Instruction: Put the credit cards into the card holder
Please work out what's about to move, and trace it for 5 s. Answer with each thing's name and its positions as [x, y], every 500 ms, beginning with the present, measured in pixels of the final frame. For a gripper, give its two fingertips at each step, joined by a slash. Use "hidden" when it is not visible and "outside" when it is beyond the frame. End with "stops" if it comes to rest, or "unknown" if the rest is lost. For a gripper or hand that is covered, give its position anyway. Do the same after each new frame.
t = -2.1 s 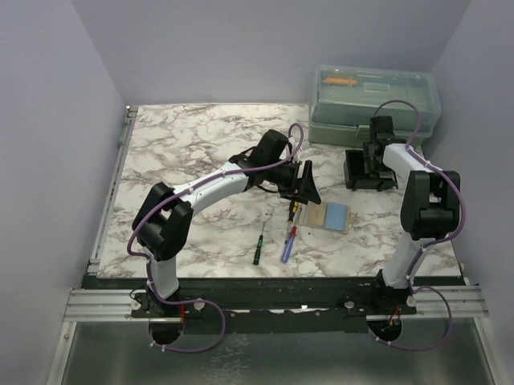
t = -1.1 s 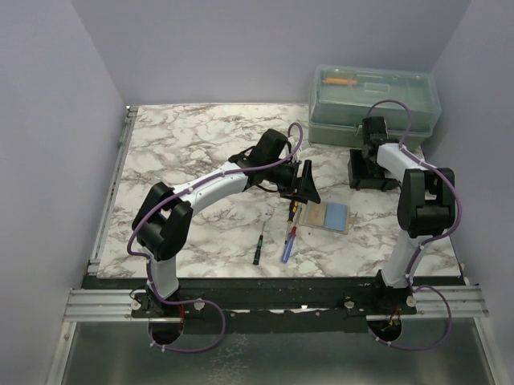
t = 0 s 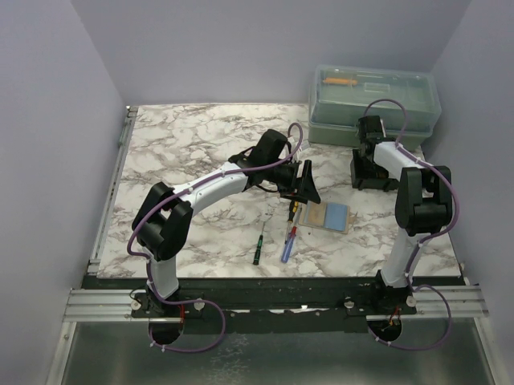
gold credit card: hidden hidden hidden hidden hidden [352, 174] [326, 212] stops
robot's left gripper: [308, 201]/[320, 201] [308, 202]/[320, 201] [308, 202]/[320, 202] [309, 202]/[321, 202] [309, 202]/[321, 201] [303, 192]/[314, 188] [312, 201]/[317, 199] [318, 207]/[320, 206] [313, 208]/[314, 208] stops
robot's right gripper: [386, 169]/[389, 168] [386, 169]/[388, 168] [387, 169]/[388, 169] [383, 167]/[383, 167] [379, 156]/[379, 156] [352, 167]/[352, 167] [332, 214]/[332, 214] [335, 214]/[335, 214] [336, 215]/[336, 215] [334, 218]/[334, 218] [334, 214]/[334, 214]

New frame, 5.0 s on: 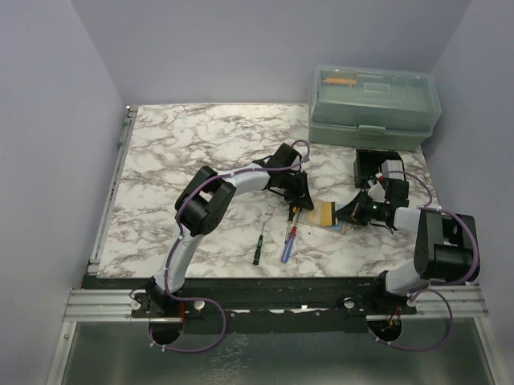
gold credit card: [328, 213] [325, 210] [324, 210] [322, 211] [318, 210] [316, 210] [314, 210] stops
robot's left gripper: [311, 207]/[312, 207] [313, 209]/[314, 209] [314, 210]/[317, 210] [310, 211]/[310, 211] [310, 212]/[310, 212] [306, 212]/[311, 211] [304, 212]/[304, 212] stops
robot's right gripper: [334, 214]/[334, 214] [331, 211]/[331, 211] [330, 207]/[335, 213] [332, 209]/[336, 212] [322, 213]/[323, 213] [320, 209]/[326, 213] [321, 210]/[326, 213] [312, 206]/[318, 209] [317, 206]/[324, 210] [322, 207]/[330, 211] [319, 207]/[324, 210]

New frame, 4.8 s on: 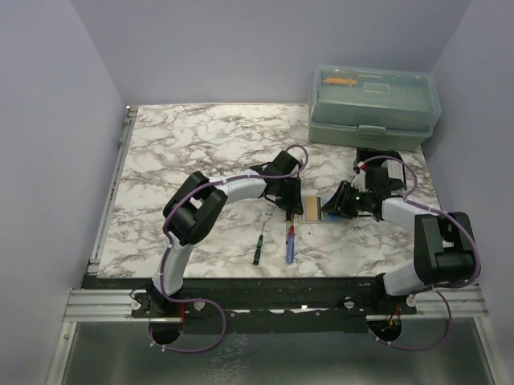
black card box: [379, 170] [379, 170] [379, 170] [379, 170] [379, 170] [380, 169] [385, 170] [387, 170] [389, 171] [392, 171] [394, 172]
robot's left gripper: [301, 212]/[302, 212] [301, 212]/[302, 212] [300, 211]/[308, 211] [307, 204]/[320, 205] stops
robot's right gripper: [322, 209]/[328, 212] [313, 203]/[319, 205] [335, 166]/[359, 171] [378, 156]/[405, 158] [380, 164]/[406, 163] [386, 168]/[410, 167] [394, 169]/[406, 168] [399, 168]/[403, 168] [401, 167]/[402, 167] [398, 164]/[398, 164] [403, 162]/[403, 162]

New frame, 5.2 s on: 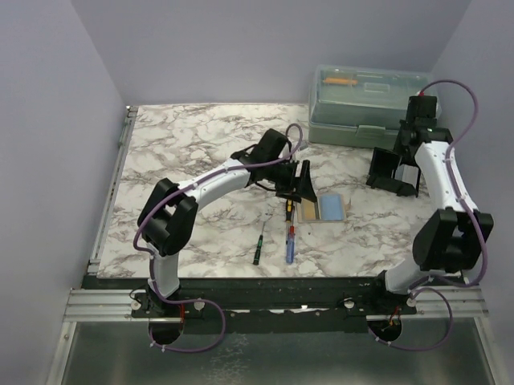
grey credit card: [401, 167] [335, 186] [320, 193] [318, 195] [304, 203] [309, 208] [317, 209] [319, 210] [320, 207] [322, 206] [325, 206]
robot's left gripper: [302, 200]/[316, 200] [307, 189]/[314, 181] [311, 194]/[315, 188] [315, 193]/[315, 193] [300, 204]/[300, 204] [305, 208]/[305, 208] [313, 209]/[313, 209] [314, 211]/[314, 211] [315, 207]/[315, 207] [317, 205]/[317, 205] [318, 207]/[320, 206]
robot's right gripper: [403, 153]/[403, 153] [340, 177]/[340, 177] [328, 189]/[328, 189] [326, 191]/[329, 192] [330, 199]/[344, 205] [333, 205]/[346, 209] [340, 209]/[350, 212] [340, 209]/[348, 212] [339, 208]/[347, 210] stops

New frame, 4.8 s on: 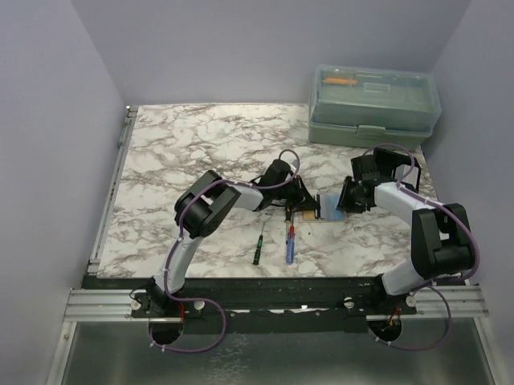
robot's left gripper: [319, 207]/[319, 207] [315, 208]/[321, 206] [320, 208]/[328, 206] [319, 210]/[326, 209] [317, 210]/[324, 209] [316, 210]/[327, 208] [319, 212]/[333, 211] [314, 205]/[321, 205] [317, 212]/[317, 212] stops
robot's right gripper: [337, 208]/[344, 210] [337, 207]/[343, 210] [337, 207]/[344, 210] [334, 207]/[344, 211] [339, 210]/[341, 210] [338, 210]/[338, 210] [338, 211]/[338, 211] [337, 208]/[344, 211] [330, 206]/[336, 209] [328, 207]/[334, 210] [327, 209]/[334, 213]

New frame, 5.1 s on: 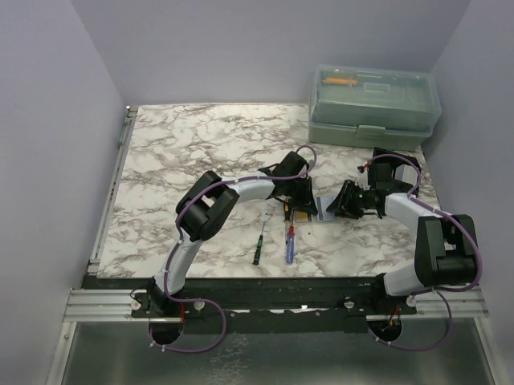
grey credit card: [326, 209] [326, 209] [326, 209] [326, 209] [325, 208] [326, 208] [330, 213] [333, 217] [324, 219] [326, 219] [333, 217]
tan card holder with blue sleeves: [316, 211] [316, 211] [316, 211] [316, 211] [316, 211] [316, 211] [324, 215] [325, 216] [317, 219] [318, 217] [323, 217]
robot's left gripper: [316, 212]/[316, 212] [316, 212]/[316, 212] [316, 213]/[316, 213] [316, 213]/[316, 213] [316, 213]/[316, 213] [317, 213]/[317, 213] [325, 216]/[325, 216] [324, 217]/[325, 217] [307, 209]/[315, 207] [292, 188]/[300, 186] [292, 189]/[302, 187]
robot's right gripper: [328, 209]/[335, 213] [328, 209]/[334, 213] [327, 210]/[334, 214] [328, 211]/[334, 214] [328, 211]/[331, 214] [327, 210]/[332, 214] [323, 207]/[327, 210] [325, 210]/[330, 214] [321, 208]/[327, 212] [306, 207]/[313, 212] [332, 210]/[340, 217]

